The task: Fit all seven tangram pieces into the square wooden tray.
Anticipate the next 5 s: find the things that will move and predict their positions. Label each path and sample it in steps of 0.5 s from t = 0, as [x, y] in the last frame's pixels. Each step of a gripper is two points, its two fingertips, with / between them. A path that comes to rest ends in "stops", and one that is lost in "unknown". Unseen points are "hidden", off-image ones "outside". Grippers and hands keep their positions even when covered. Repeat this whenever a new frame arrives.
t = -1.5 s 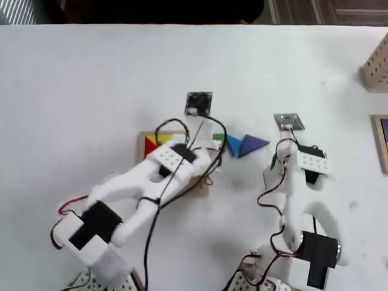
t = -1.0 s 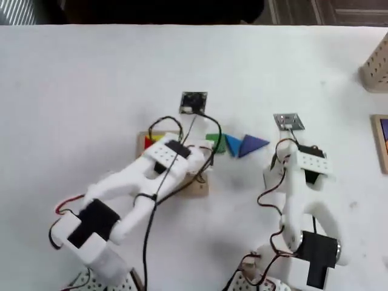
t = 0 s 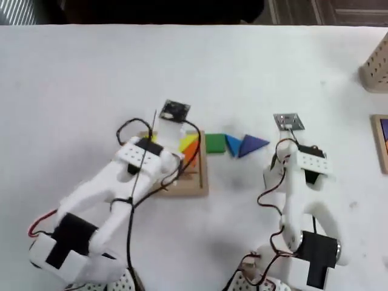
small brown triangle: [187, 173] [187, 173] [187, 173] hidden hidden hidden hidden [172, 180] stops
left gripper: [175, 180]/[166, 175] [181, 179]/[172, 174] [187, 178]/[177, 174] [201, 186]/[192, 180] [199, 190]/[190, 184] [185, 182]/[176, 177] [172, 176]/[163, 171] [173, 172]/[165, 167] [176, 171]/[167, 166] [183, 175]/[175, 170] [188, 180]/[180, 175]

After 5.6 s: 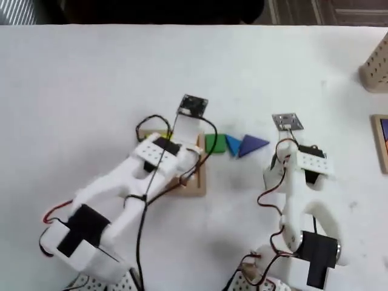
left gripper: [190, 176]/[181, 172] [192, 167]/[184, 162] [194, 165]/[185, 160] [195, 163]/[186, 159] [191, 177]/[182, 172] [197, 174]/[189, 170] [198, 167]/[189, 162] [187, 177]/[179, 172] [171, 187]/[163, 182] [174, 186]/[165, 181] [182, 181]/[173, 176]

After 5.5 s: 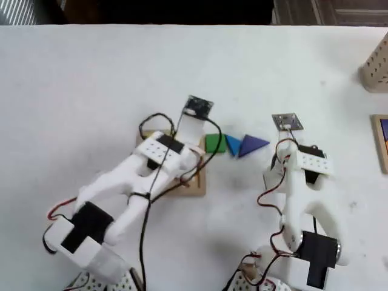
left gripper: [189, 176]/[181, 172] [187, 176]/[179, 171] [187, 177]/[178, 172] [178, 190]/[170, 185] [182, 186]/[174, 181] [188, 175]/[180, 170] [187, 166]/[179, 161] [181, 195]/[172, 190] [185, 193]/[177, 188] [187, 189]/[179, 184] [181, 179]/[173, 174]

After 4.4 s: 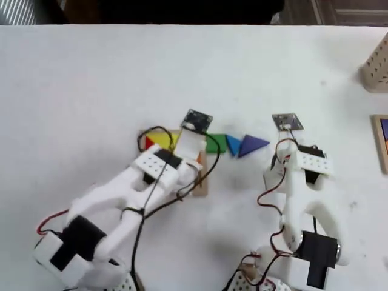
left gripper: [189, 192]/[180, 187] [181, 180]/[173, 175] [181, 176]/[173, 172] [182, 174]/[174, 169] [187, 164]/[179, 159] [193, 181]/[185, 176] [199, 190]/[191, 184] [200, 186]/[192, 181] [197, 177]/[188, 171] [178, 162]/[170, 157] [139, 167]/[130, 163]

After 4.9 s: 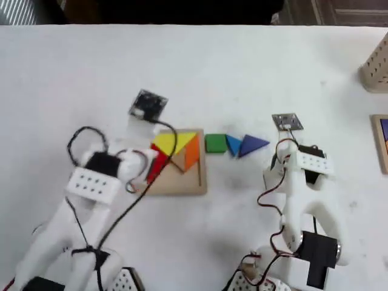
green square: [215, 143] [215, 143] [215, 143] [215, 143] [216, 144] [217, 144] [217, 149] [216, 153] stops
purple triangle: [252, 145] [252, 145] hidden hidden hidden [255, 145] [258, 145] [260, 145] [262, 145] [262, 145] hidden
left gripper: [149, 168]/[141, 163] [115, 164]/[105, 163] [108, 161]/[98, 162] [105, 160]/[95, 161] stops
right gripper: [267, 187]/[275, 188] [267, 187]/[275, 188] [248, 169]/[259, 169] [228, 152]/[243, 151] [217, 148]/[237, 145] [206, 143]/[230, 139] [207, 144]/[232, 140] [206, 148]/[232, 143] [200, 155]/[228, 147] [206, 156]/[232, 149] [210, 155]/[234, 148]

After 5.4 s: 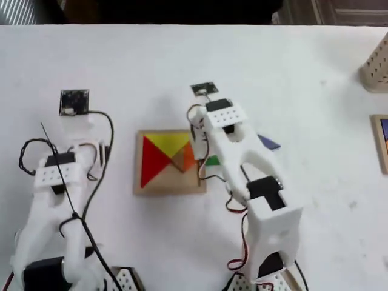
green square: [214, 155] [213, 151] [218, 150] [218, 149] [208, 154] hidden hidden hidden hidden hidden [169, 175]
right gripper: [198, 158]/[226, 151] [197, 155]/[223, 147] [206, 152]/[228, 146] [208, 152]/[229, 146] [198, 158]/[218, 150] [171, 175]/[189, 163] [159, 181]/[176, 168] [157, 181]/[174, 167] [159, 181]/[176, 167] [164, 183]/[181, 169] [168, 184]/[184, 171]

